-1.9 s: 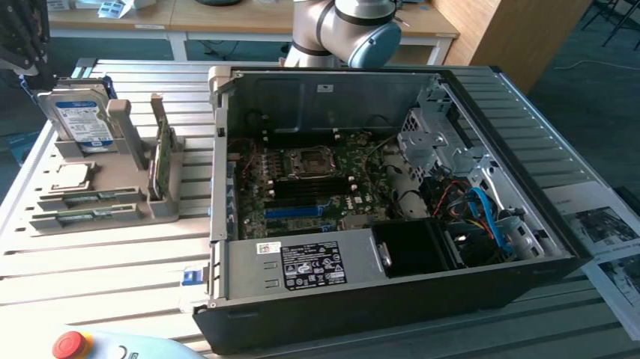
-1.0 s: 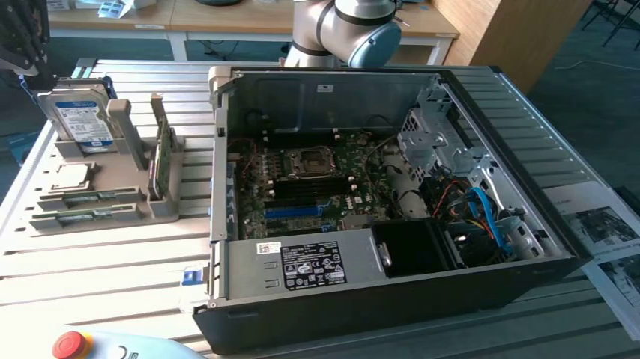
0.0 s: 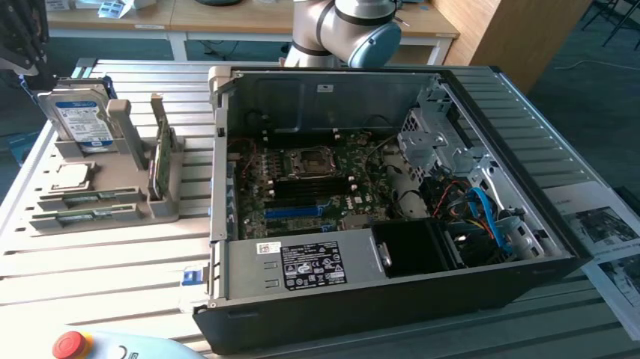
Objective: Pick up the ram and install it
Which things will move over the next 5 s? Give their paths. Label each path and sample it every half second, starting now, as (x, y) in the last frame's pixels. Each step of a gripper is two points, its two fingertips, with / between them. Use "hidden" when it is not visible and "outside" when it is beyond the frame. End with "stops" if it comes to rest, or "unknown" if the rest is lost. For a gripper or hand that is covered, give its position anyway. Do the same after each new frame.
gripper: (46, 90)/(46, 90) (46, 90)/(46, 90) (46, 90)/(46, 90) (46, 90)/(46, 90) (46, 90)/(46, 90) (46, 90)/(46, 91) (48, 87)/(44, 94) (48, 87)/(44, 94) (50, 90)/(46, 97) (53, 96)/(50, 103) (56, 102)/(53, 109)

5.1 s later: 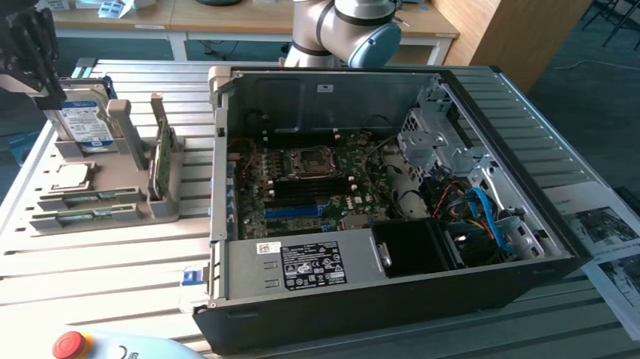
gripper: (57, 103)/(54, 110) (60, 109)/(57, 116) (64, 114)/(60, 121) (67, 120)/(64, 127) (70, 125)/(67, 132) (73, 130)/(70, 137) (75, 134)/(73, 141) (78, 139)/(75, 146) (81, 144)/(78, 151) (83, 148)/(81, 155) (86, 152)/(83, 159)

